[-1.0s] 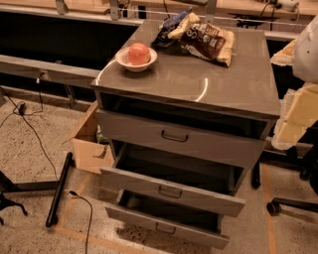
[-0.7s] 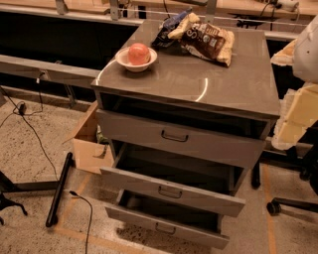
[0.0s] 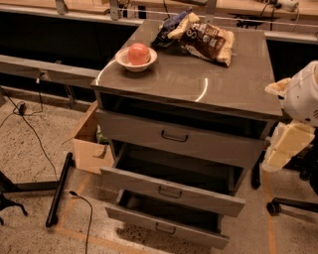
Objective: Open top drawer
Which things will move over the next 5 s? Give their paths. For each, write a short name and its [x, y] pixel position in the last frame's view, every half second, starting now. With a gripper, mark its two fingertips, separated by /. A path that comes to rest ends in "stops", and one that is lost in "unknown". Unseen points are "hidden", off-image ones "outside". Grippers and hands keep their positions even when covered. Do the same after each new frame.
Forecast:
gray top drawer: [180, 126] [180, 126] [180, 126] [180, 126] [180, 126] [180, 126] [180, 126] [180, 126] [178, 132] [176, 139] [176, 141]
robot gripper: [266, 89]/[266, 169] [256, 106]/[257, 182] [250, 113]/[252, 187] [246, 119]/[248, 190] [238, 125]/[241, 190] [234, 126]/[237, 186] [231, 125]/[234, 182] [228, 130]/[228, 172] [228, 141]/[227, 166] [228, 151]/[227, 168] [230, 151]/[230, 168]

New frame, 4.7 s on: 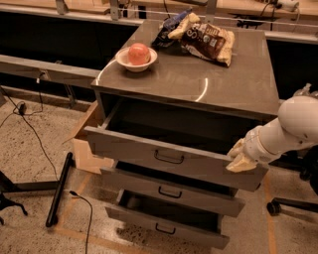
gray top drawer: [176, 141] [176, 141] [175, 142] [175, 142] [175, 142] [175, 142] [175, 142] [175, 142] [175, 142] [173, 149] [172, 156]
robot gripper: [228, 155]/[228, 168] [231, 150]/[231, 167] [235, 144]/[235, 166] [233, 142]/[234, 155] [232, 139]/[232, 143] [225, 139]/[225, 143] [222, 139]/[222, 143] [223, 145]/[224, 148] [222, 153]/[224, 157] [220, 162]/[222, 166] [222, 173]/[225, 178]

